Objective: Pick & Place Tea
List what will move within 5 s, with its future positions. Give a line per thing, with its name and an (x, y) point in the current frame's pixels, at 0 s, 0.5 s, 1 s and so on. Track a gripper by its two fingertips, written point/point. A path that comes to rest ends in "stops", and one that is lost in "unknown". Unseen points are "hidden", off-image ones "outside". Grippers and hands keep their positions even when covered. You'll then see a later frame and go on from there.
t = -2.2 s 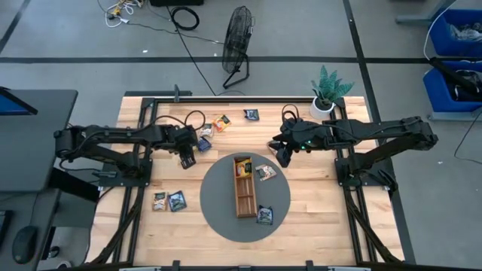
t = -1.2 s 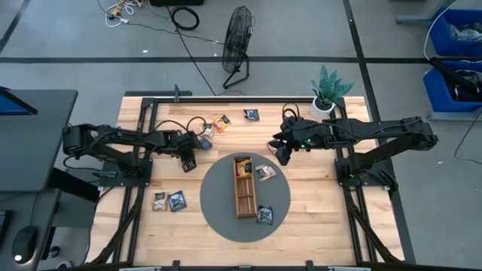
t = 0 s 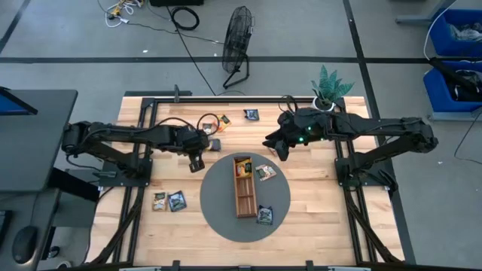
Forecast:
yellow tea packet: (202, 144) (219, 141) (225, 139) (232, 138) (237, 137) (239, 138) (247, 134) (256, 133) (253, 139) (250, 145) (245, 154)
robot's left gripper: (202, 150)/(202, 150) (215, 146)/(215, 146) (221, 143)/(221, 143) (227, 144)/(227, 144) (230, 143)/(230, 143) (231, 143)/(231, 144) (226, 144)/(227, 149) (227, 146)/(228, 150) (210, 136)/(212, 140) (194, 128)/(195, 131) (188, 125)/(189, 128)
robot's right gripper: (262, 143)/(265, 138) (261, 135)/(263, 132) (246, 137)/(248, 136) (240, 133)/(241, 134) (241, 135)/(242, 136) (242, 137)/(242, 137) (252, 131)/(252, 131) (266, 130)/(266, 130) (269, 128)/(269, 128) (258, 140)/(258, 140) (251, 154)/(251, 154)

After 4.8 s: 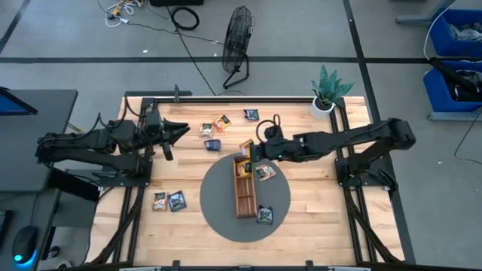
yellow tea packet: (248, 148) (242, 163) (240, 168) (240, 169) (241, 168) hidden hidden hidden hidden hidden hidden
robot's right gripper: (253, 148)/(253, 148) (249, 160)/(249, 160) (249, 163)/(249, 163) (248, 164)/(250, 163) (238, 169)/(242, 166) (241, 166)/(241, 166) (237, 169)/(237, 169) (238, 171)/(238, 171) (242, 171)/(242, 171) (240, 167)/(240, 167) (233, 159)/(233, 157)

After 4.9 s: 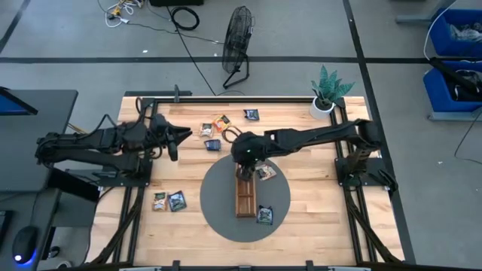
orange-yellow tea packet: (221, 123) (221, 123) (221, 123) (221, 123) (221, 123) (221, 123) (221, 123) (221, 123) (223, 127) (226, 131) (231, 132)
robot's left gripper: (190, 128)/(192, 131) (199, 122)/(201, 124) (205, 118)/(210, 119) (209, 118)/(216, 118) (213, 119)/(220, 118) (210, 123)/(217, 122) (211, 124)/(218, 123) (214, 123)/(215, 123) (216, 127)/(217, 127) (219, 129)/(219, 129) (224, 129)/(224, 129)
robot's right gripper: (233, 160)/(234, 160) (236, 151)/(238, 145) (252, 142)/(256, 134) (258, 140)/(261, 133) (258, 140)/(261, 133) (258, 139)/(262, 132) (259, 137)/(262, 130) (261, 136)/(265, 129) (262, 137)/(266, 130) (262, 135)/(267, 128) (256, 139)/(259, 132)

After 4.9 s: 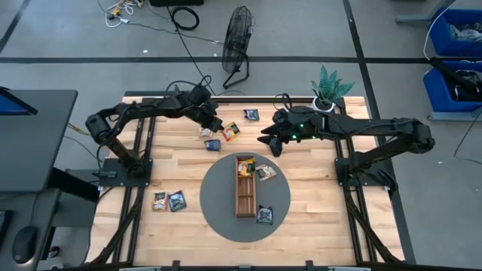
orange-yellow tea packet: (230, 132) (236, 132) (242, 139) (244, 139) (246, 139) (250, 141) (254, 144) (258, 148) (253, 157) (248, 162) (246, 163)
robot's left gripper: (224, 130)/(224, 130) (227, 130)/(227, 130) (233, 137)/(233, 137) (235, 136)/(235, 136) (236, 135)/(236, 135) (236, 133)/(236, 134) (228, 119)/(229, 120) (208, 102)/(209, 103) (198, 106)/(200, 108) (201, 116)/(202, 118) (201, 119)/(202, 121)
robot's right gripper: (258, 139)/(261, 132) (252, 135)/(255, 129) (249, 132)/(252, 125) (249, 136)/(251, 131) (249, 135)/(249, 134) (250, 138)/(250, 138) (259, 140)/(259, 140) (264, 147)/(264, 147) (257, 155)/(257, 155) (251, 163)/(251, 163) (251, 165)/(251, 165)

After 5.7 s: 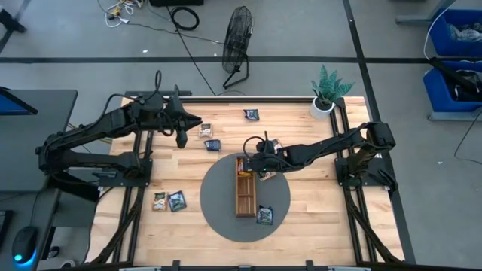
robot's right gripper: (250, 162)/(251, 162) (247, 165)/(252, 164) (244, 163)/(247, 160) (248, 162)/(248, 162) (243, 167)/(243, 167) (244, 170)/(244, 170) (243, 172)/(243, 172) (239, 167)/(239, 167) (231, 159)/(231, 159) (236, 156)/(236, 156) (272, 180)/(272, 180)

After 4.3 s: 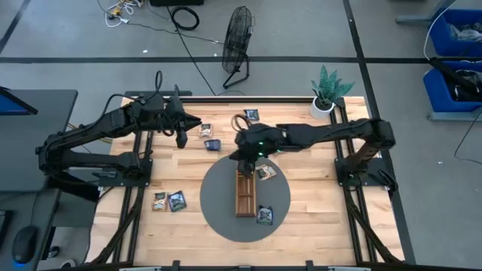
dark blue tea packet: (264, 215) (264, 215) (264, 215) (264, 215) (264, 215) (264, 215) (263, 216) (264, 218) (273, 210) (273, 190) (269, 176)
robot's left gripper: (200, 120)/(201, 122) (200, 120)/(201, 123) (200, 120)/(201, 122) (200, 119)/(201, 121) (200, 120)/(201, 122) (200, 120)/(201, 122) (200, 120)/(201, 121) (200, 120)/(201, 122) (203, 130)/(203, 131) (219, 140)/(219, 142) (235, 146)/(235, 149)
robot's right gripper: (230, 158)/(230, 158) (257, 165)/(257, 165) (287, 201)/(287, 199) (284, 211)/(286, 205) (276, 218)/(278, 212) (269, 218)/(272, 213) (267, 216)/(269, 213) (270, 218)/(270, 218) (281, 209)/(281, 209) (277, 183)/(277, 183) (272, 170)/(272, 170)

